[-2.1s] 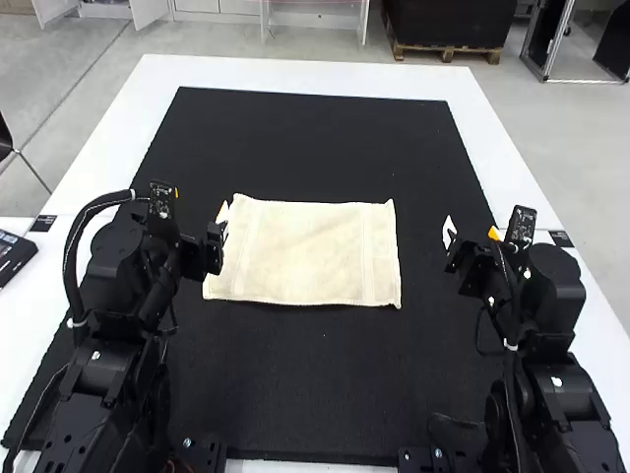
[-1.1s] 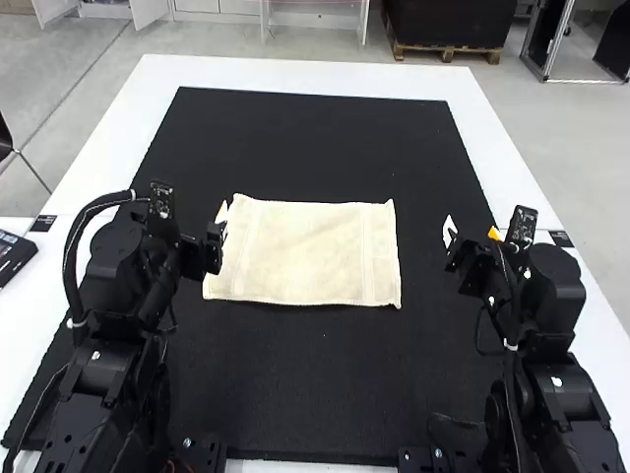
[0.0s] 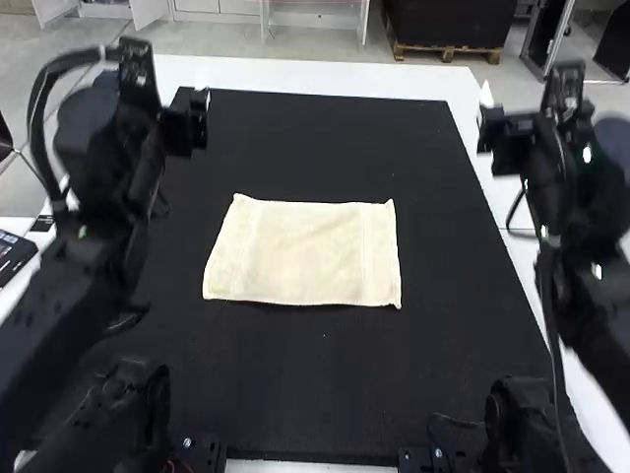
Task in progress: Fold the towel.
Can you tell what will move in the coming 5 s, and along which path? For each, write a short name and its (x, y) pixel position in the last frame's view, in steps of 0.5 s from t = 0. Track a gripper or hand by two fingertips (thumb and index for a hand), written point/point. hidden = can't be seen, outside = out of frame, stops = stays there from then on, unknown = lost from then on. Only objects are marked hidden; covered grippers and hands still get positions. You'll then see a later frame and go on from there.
robot's left gripper: (141, 63)/(200, 70) (172, 93)/(218, 93) (188, 145)/(228, 145) (212, 157)/(250, 160) (215, 136)/(252, 139) (217, 162)/(253, 166) (219, 170)/(254, 174) (219, 181)/(253, 183) (220, 194)/(254, 196) (223, 208)/(256, 208) (223, 200)/(255, 201)
robot's right gripper: (489, 81)/(552, 69) (448, 76)/(494, 63) (401, 165)/(436, 153) (392, 180)/(425, 173) (384, 197)/(415, 194) (380, 210)/(411, 210) (377, 205)/(406, 207) (367, 206)/(396, 207) (373, 204)/(373, 204) (376, 210)/(376, 210) (376, 200)/(376, 200)

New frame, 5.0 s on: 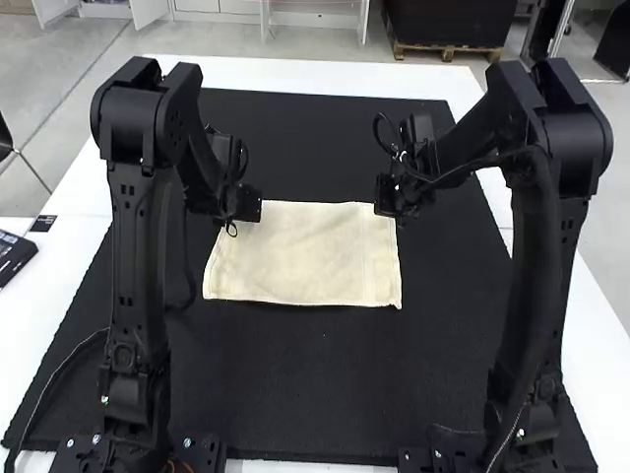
robot's left gripper: (223, 200)/(255, 201) (237, 203)/(246, 203) (235, 204)/(235, 204) (252, 194)/(252, 194) (243, 193)/(243, 193) (241, 195)/(241, 195) (242, 195)/(242, 195) (243, 196)/(243, 196) (243, 199)/(243, 199) (237, 199)/(237, 199) (230, 215)/(230, 215)
robot's right gripper: (376, 200)/(376, 200) (376, 200)/(376, 200) (377, 198)/(377, 198) (385, 188)/(385, 188) (373, 210)/(391, 213) (367, 197)/(385, 202) (374, 203)/(384, 204) (380, 203)/(380, 203) (388, 194)/(388, 194) (396, 217)/(396, 217) (401, 225)/(401, 225)

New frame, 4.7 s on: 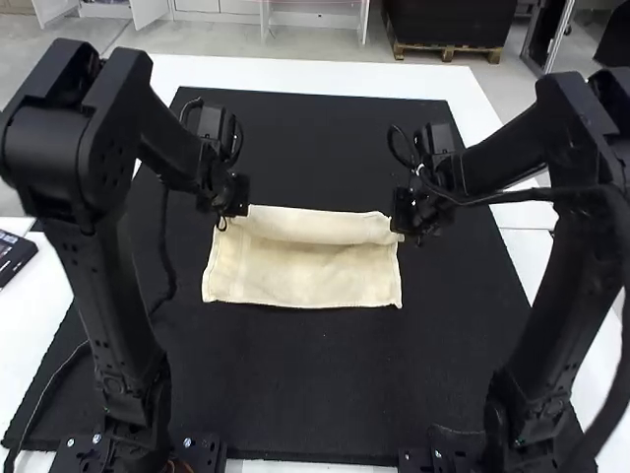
cream towel: (304, 258) (304, 265) (303, 269) (299, 273) (294, 276) stops
robot's left gripper: (235, 201)/(235, 201) (228, 216)/(228, 216) (223, 230)/(223, 230) (218, 229)/(218, 229) (193, 240)/(193, 240) (200, 226)/(200, 226) (194, 225)/(232, 242) (191, 222)/(232, 240) (188, 218)/(230, 236) (184, 218)/(225, 235) (180, 218)/(223, 234)
robot's right gripper: (397, 216)/(397, 216) (403, 228)/(404, 228) (407, 237)/(407, 237) (408, 246)/(408, 246) (415, 261)/(415, 261) (418, 257)/(418, 257) (403, 258)/(434, 263) (393, 258)/(428, 264) (380, 254)/(409, 262) (379, 227)/(379, 227) (356, 276)/(356, 276)

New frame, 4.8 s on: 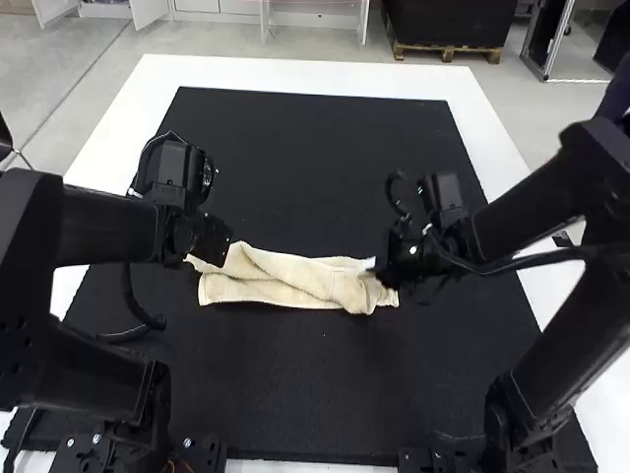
human hand: outside outside outside outside outside outside outside outside outside (576, 125)/(563, 140) (558, 122)/(545, 138)
robot's left gripper: (181, 219)/(223, 234) (178, 219)/(220, 234) (178, 219)/(220, 234) (178, 219)/(220, 234) (178, 220)/(220, 235) (178, 219)/(220, 235) (178, 218)/(220, 233) (179, 227)/(220, 244) (184, 263)/(222, 281) (195, 198)/(236, 206) (193, 206)/(235, 213)
robot's right gripper: (360, 262)/(360, 262) (358, 275)/(358, 275) (361, 264)/(361, 264) (363, 304)/(363, 304) (352, 271)/(371, 274) (383, 249)/(407, 252) (381, 252)/(409, 254) (380, 238)/(408, 240) (381, 244)/(409, 247) (378, 250)/(406, 255) (383, 267)/(397, 270)

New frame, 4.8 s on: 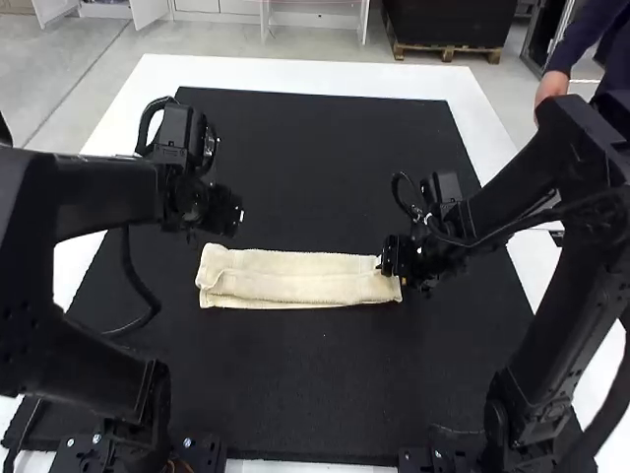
cream towel: (297, 278) (293, 278) (288, 267) (279, 265) (263, 271) (251, 272) (246, 273) (243, 275) (240, 279) stops
human hand: (555, 119)/(543, 136) (561, 125)/(548, 142) outside outside (588, 130)/(574, 146) (572, 129)/(557, 143) (557, 129)/(544, 145) (555, 130)/(544, 148) (559, 130)/(546, 146) (563, 130)/(548, 144) (565, 131)/(549, 143)
robot's left gripper: (195, 204)/(237, 211) (189, 201)/(231, 207) (189, 198)/(231, 203) (186, 202)/(229, 205) (166, 202)/(211, 201) (149, 200)/(195, 196) (146, 198)/(193, 193) (139, 198)/(186, 192) (139, 193)/(186, 186) (133, 118)/(184, 118) (129, 89)/(184, 99)
robot's right gripper: (376, 265)/(403, 271) (382, 274)/(382, 274) (372, 225)/(372, 225) (335, 205)/(335, 205) (283, 233)/(283, 233) (248, 240)/(248, 240) (233, 233)/(233, 233) (214, 255)/(214, 255) (202, 241)/(228, 244) (280, 167)/(309, 171) (356, 132)/(390, 138)

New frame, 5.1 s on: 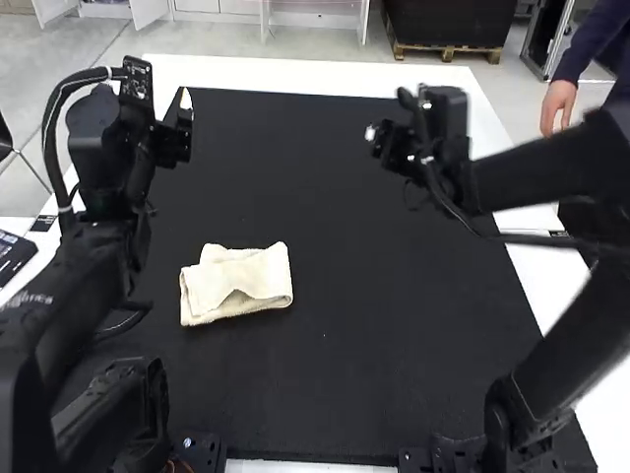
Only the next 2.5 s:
human hand: (565, 132)/(548, 143) (611, 143)/(597, 160) outside outside (627, 186)/(609, 201) outside
robot's left gripper: (126, 81)/(183, 93) (127, 91)/(189, 106) (139, 139)/(198, 155) (158, 168)/(210, 181) (188, 186)/(233, 207) (183, 198)/(229, 217)
robot's right gripper: (371, 126)/(406, 133) (434, 109)/(475, 121) (469, 149)/(518, 155) (468, 178)/(520, 178) (432, 225)/(477, 210) (433, 228)/(478, 216)

